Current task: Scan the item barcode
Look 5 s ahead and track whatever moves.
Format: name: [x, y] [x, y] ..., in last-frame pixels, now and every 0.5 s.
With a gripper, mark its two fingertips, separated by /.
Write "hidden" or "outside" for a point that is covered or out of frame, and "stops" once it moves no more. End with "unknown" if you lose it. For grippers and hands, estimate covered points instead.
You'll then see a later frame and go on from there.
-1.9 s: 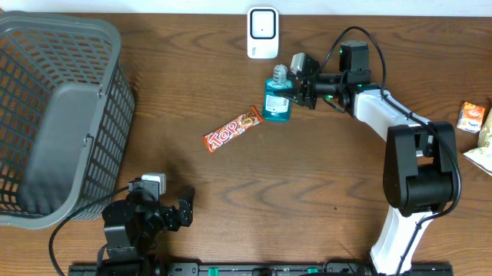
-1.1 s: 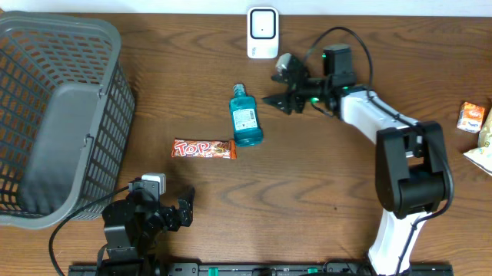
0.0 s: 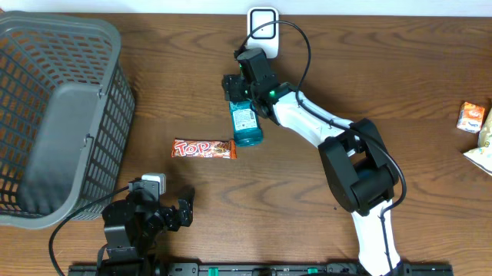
teal mouthwash bottle: [245, 118] [246, 120] [248, 119] [248, 110] [245, 83] [244, 83] [245, 86] [248, 99] [252, 113] stops
robot's right gripper: [225, 82]/[247, 80] [231, 88]/[249, 87] [235, 86]/[241, 85] [237, 66]/[243, 64] [239, 66]/[245, 64] [241, 80]/[247, 77] [242, 79]/[249, 77] [246, 73]/[250, 71] [248, 79]/[258, 75] [247, 124]/[267, 98] [245, 121]/[253, 101]

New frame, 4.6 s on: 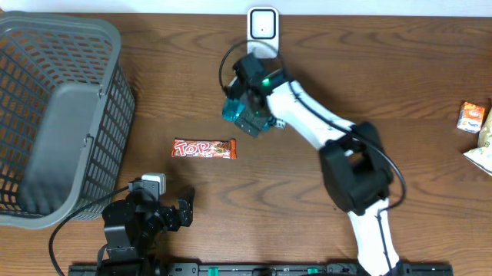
teal mouthwash bottle: [252, 113] [251, 114] [251, 116] [259, 117] [267, 119] [267, 121] [262, 124] [262, 123] [277, 120] [290, 80] [298, 47]
robot's right gripper: [249, 127]/[267, 99] [248, 116]/[253, 103] [247, 120]/[249, 113] [257, 120]/[261, 115] [257, 123]/[263, 116] [259, 122]/[263, 117] [252, 126]/[255, 122] [251, 114]/[254, 110] [275, 120]/[277, 119] [283, 83]/[287, 80] [293, 33]/[299, 30]

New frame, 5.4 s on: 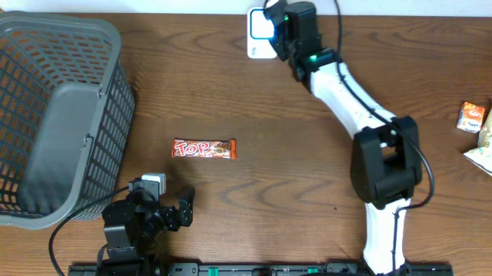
teal mouthwash bottle: [288, 43] [271, 31] [303, 28] [351, 27] [435, 91] [457, 108] stops
red TOP candy bar: [204, 149] [204, 149] [204, 149] [204, 149] [204, 149] [204, 149] [202, 150] [200, 151] [197, 152] [233, 165] [288, 158]
robot's right gripper: [281, 25]/[286, 21] [265, 28]/[268, 24] [277, 23]/[280, 19] [373, 43]/[378, 40] [446, 90]/[453, 90] [445, 74]/[487, 80] [289, 67]/[321, 61] [217, 148]/[245, 138] [215, 150]/[228, 147] [256, 170]/[256, 170] [302, 168]/[302, 168]

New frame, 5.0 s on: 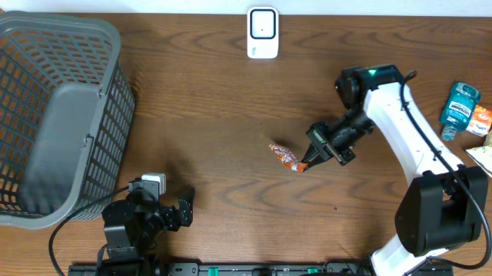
red TOP candy bar: [288, 158] [288, 161] [273, 160] [274, 154] [278, 150] [279, 151] [280, 151] [279, 151] [277, 169] [261, 178] [248, 169]
robot's right gripper: [302, 168]/[302, 168] [302, 171]/[302, 171] [286, 171]/[286, 171] [289, 146]/[289, 146] [292, 155]/[299, 158] [281, 138]/[309, 135] [275, 154]/[295, 142] [269, 156]/[285, 143] [278, 162]/[278, 162] [249, 176]/[249, 176] [241, 162]/[241, 162]

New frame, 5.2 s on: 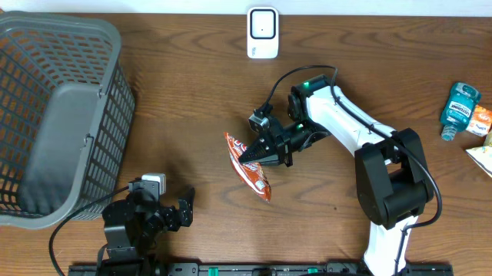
red TOP candy bar: [248, 167] [258, 180] [270, 160] [274, 107] [276, 76] [288, 69] [300, 62] [342, 76] [392, 95] [432, 110] [432, 110]
robot's right gripper: [241, 162]/[241, 162] [247, 176]/[247, 176] [261, 150]/[261, 150] [268, 105]/[268, 105] [261, 54]/[261, 54] [262, 36]/[262, 36] [288, 51]/[288, 51] [401, 72]/[401, 72] [432, 99]/[468, 112] [425, 38]/[468, 62] [478, 61]/outside

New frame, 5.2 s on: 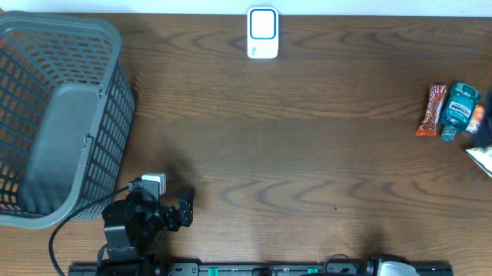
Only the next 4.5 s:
robot's right gripper: outside outside [465, 149]/outside [397, 152]/[453, 144] [374, 151]/[420, 142] [359, 150]/[398, 148] [352, 157]/[393, 154] [353, 157]/[396, 154] stops

